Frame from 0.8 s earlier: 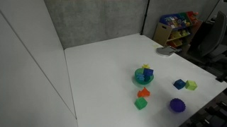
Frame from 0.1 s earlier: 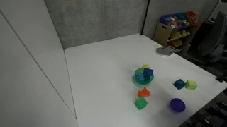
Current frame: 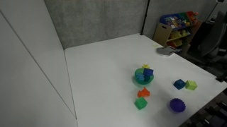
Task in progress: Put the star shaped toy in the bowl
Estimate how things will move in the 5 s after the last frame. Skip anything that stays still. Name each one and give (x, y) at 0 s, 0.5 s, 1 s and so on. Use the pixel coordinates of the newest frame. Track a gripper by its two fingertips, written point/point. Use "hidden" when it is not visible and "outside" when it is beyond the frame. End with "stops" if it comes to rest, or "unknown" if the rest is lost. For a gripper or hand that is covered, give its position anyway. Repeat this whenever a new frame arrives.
yellow star toy: (146, 67) (146, 67) (146, 67) (146, 67) (146, 67) (146, 67) (146, 67) (146, 67) (147, 67) (147, 67) (144, 61)
gripper: outside/(221, 55) (203, 42)/(195, 50) (178, 46)/(169, 52) (165, 48)/(155, 52) (158, 50)/(149, 53) (154, 54)/(146, 57) (153, 58)/(144, 60) (153, 63)/(145, 65) (150, 65)/(147, 66) (149, 65)/(148, 65) (147, 60)/(146, 60)

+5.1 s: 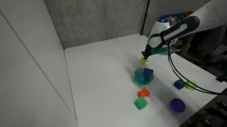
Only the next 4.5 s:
yellow star toy: (144, 61) (141, 54) (143, 56) (145, 67) (145, 73) (146, 76) (148, 78) stops
gripper: (146, 59)/(145, 59) (144, 51)/(143, 51) (146, 54)/(145, 54) (148, 65)/(147, 65) (149, 70)/(148, 71) (149, 73)/(148, 73) (153, 63)/(148, 65) (167, 46)/(158, 49) (187, 33)/(177, 36) (218, 13)/(208, 16)

